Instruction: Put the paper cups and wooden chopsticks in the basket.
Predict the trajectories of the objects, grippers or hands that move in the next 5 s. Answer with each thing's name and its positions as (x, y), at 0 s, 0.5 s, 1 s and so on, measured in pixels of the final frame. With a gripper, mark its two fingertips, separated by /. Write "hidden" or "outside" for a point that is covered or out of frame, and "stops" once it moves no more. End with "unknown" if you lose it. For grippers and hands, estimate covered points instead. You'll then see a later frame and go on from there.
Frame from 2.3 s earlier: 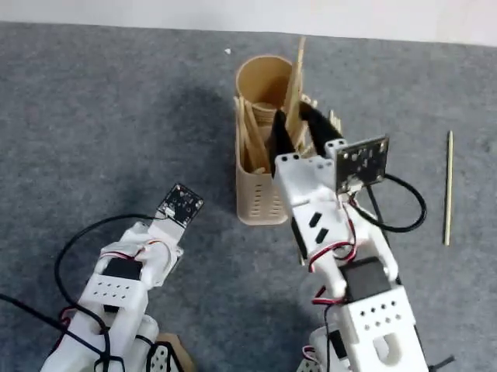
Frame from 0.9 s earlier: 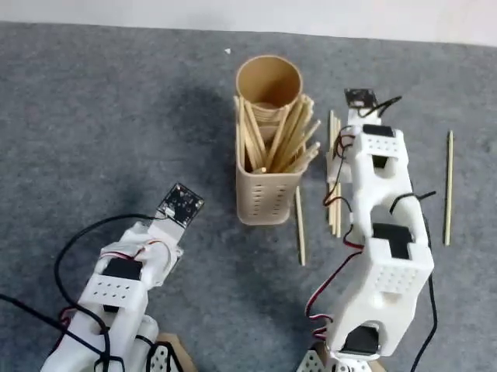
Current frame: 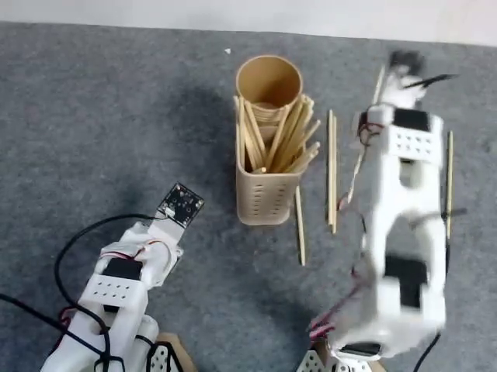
wooden chopstick: (366, 134) (332, 79) (294, 106) (268, 145) (253, 169) (253, 169) (253, 169) (253, 169) (254, 171) (256, 175) (256, 175)
wooden chopstick: (335, 175) (335, 175) (335, 175) (335, 175) (335, 175) (341, 140) (351, 87) (322, 64) (275, 106) (284, 166) (284, 166)
wooden chopstick: (331, 167) (331, 167) (331, 167) (331, 167) (331, 167) (339, 132) (350, 79) (322, 55) (274, 99) (285, 160) (285, 160)
right gripper: (363, 135)/(370, 136) (320, 102)/(329, 103) (306, 124)/(319, 125) (325, 152)/(343, 153) (330, 176)/(349, 176) (329, 150)/(346, 150) (336, 102)/(353, 104) (310, 91)/(325, 92) (302, 111)/(326, 112) (391, 117)/(433, 120) (442, 179)/(465, 188)

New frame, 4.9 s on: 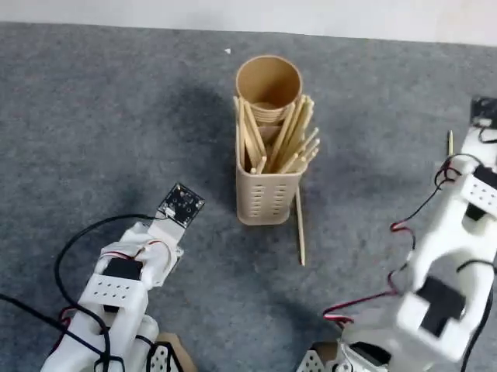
wooden chopstick: (449, 188) (449, 188) (460, 144) (343, 81) (276, 74) (285, 122) (289, 141) (289, 141) (289, 143) (290, 146) (290, 150)
left gripper: (165, 250)/(158, 246) (165, 250)/(158, 246) (165, 250)/(158, 246) (165, 250)/(158, 246) (165, 250)/(158, 246) (165, 250)/(158, 246) (176, 227)/(159, 223) (196, 189)/(161, 183) (214, 163)/(169, 156) (228, 153)/(186, 148) (242, 143)/(203, 139)
right gripper: (443, 177)/(467, 186) (440, 189)/(454, 194) (448, 158)/(456, 162) (335, 92)/(344, 93) (269, 102)/(278, 100) (324, 136)/(365, 140) (341, 175)/(387, 180) (334, 217)/(367, 219) (329, 242)/(354, 242) stops

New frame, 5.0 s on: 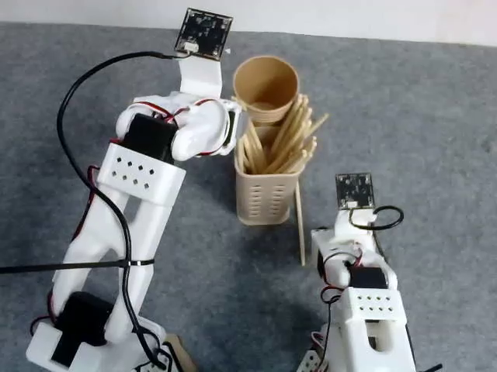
beige plastic basket: (266, 160) (268, 159) (264, 156) (235, 150) (210, 146) stops
stack of brown paper cups: (266, 91) (268, 91) (262, 88) (244, 82) (221, 79) stops
bundle of wooden chopsticks: (273, 141) (273, 141) (270, 138) (241, 133) (214, 129) (212, 129) stops
wooden chopstick: (283, 149) (283, 149) (278, 145) (247, 142) (222, 138) stops
wooden chopstick: (252, 175) (254, 175) (259, 171) (231, 164) (208, 159) (201, 163) stops
wooden chopstick: (284, 166) (284, 166) (279, 162) (245, 157) (220, 152) stops
wooden chopstick: (285, 160) (285, 160) (279, 157) (246, 152) (221, 148) stops
wooden chopstick: (290, 150) (290, 150) (283, 148) (250, 142) (225, 136) stops
wooden chopstick: (298, 203) (298, 203) (298, 203) (298, 203) (298, 203) (298, 203) (298, 203) (298, 203) (298, 203) (297, 203) (282, 120)
left gripper: (242, 143)/(203, 139) (249, 153)/(214, 146) (244, 153)/(227, 148) (217, 144)/(205, 141) (193, 137)/(177, 135) (172, 112)/(138, 110) (78, 120)/(50, 124) (89, 176)/(70, 178) (100, 232)/(89, 232) (105, 254)/(97, 254) (108, 255)/(101, 254)
right gripper: (329, 242)/(354, 242) (329, 242)/(354, 242) (329, 242)/(354, 242) (329, 242)/(354, 242) (329, 242)/(354, 242) (329, 242)/(354, 242) (329, 242)/(354, 242) (312, 226)/(335, 224) (296, 210)/(317, 207) (294, 202)/(302, 200) (278, 126)/(288, 124)

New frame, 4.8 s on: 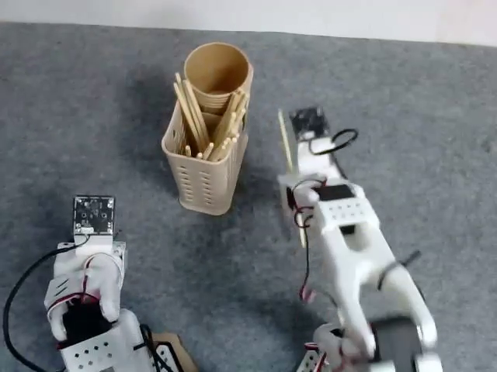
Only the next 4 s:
wooden chopstick: (292, 178) (268, 33) (205, 45) (208, 85) (211, 125) (214, 157) stops
left gripper: (106, 255)/(98, 255) (113, 254)/(105, 253) (113, 254)/(105, 253) (122, 253)/(115, 252) (132, 253)/(125, 251) (142, 252)/(135, 250) (152, 254)/(145, 251) stops
right gripper: (289, 184)/(297, 182) (262, 39)/(273, 36) (201, 56)/(211, 53) (237, 87)/(245, 84) (272, 117)/(279, 115) (311, 148)/(317, 147) (350, 183)/(356, 182) (345, 227)/(352, 226) (342, 262)/(349, 262)

